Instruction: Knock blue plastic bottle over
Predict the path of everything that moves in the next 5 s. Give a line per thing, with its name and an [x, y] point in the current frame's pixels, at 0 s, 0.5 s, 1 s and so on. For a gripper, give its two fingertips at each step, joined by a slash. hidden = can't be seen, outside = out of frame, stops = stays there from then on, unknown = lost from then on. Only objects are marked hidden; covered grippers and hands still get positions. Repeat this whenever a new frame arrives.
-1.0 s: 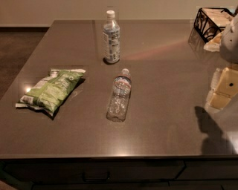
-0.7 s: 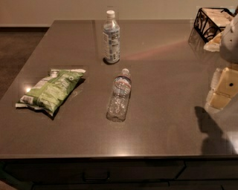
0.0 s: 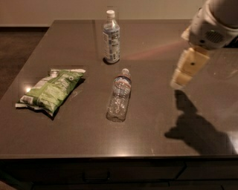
blue-labeled plastic bottle with white cap: [112, 39] [112, 39] [112, 39] [112, 39] [112, 39] [112, 39] [112, 39] [112, 39] [112, 39] [112, 35] [116, 25]
robot gripper: [176, 86]/[178, 73] [144, 72]/[152, 59] [117, 62]/[135, 50] [101, 56]/[125, 43] [96, 49]/[123, 37] [94, 48]/[122, 36] [94, 44]/[123, 34] [96, 40]/[121, 32] [101, 36]/[115, 31] [102, 32]/[114, 28] [105, 23]/[117, 19]

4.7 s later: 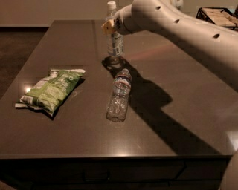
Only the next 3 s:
blue-labeled plastic bottle with white cap: [114, 31] [117, 22] [119, 25] [122, 36] [125, 47] [126, 53] [125, 53]
robot gripper: [103, 29]/[115, 24] [106, 20]/[118, 16] [107, 25]/[118, 20] [110, 38]/[120, 31] [115, 51]/[122, 42] [117, 58]/[122, 48] [116, 60]/[122, 49]

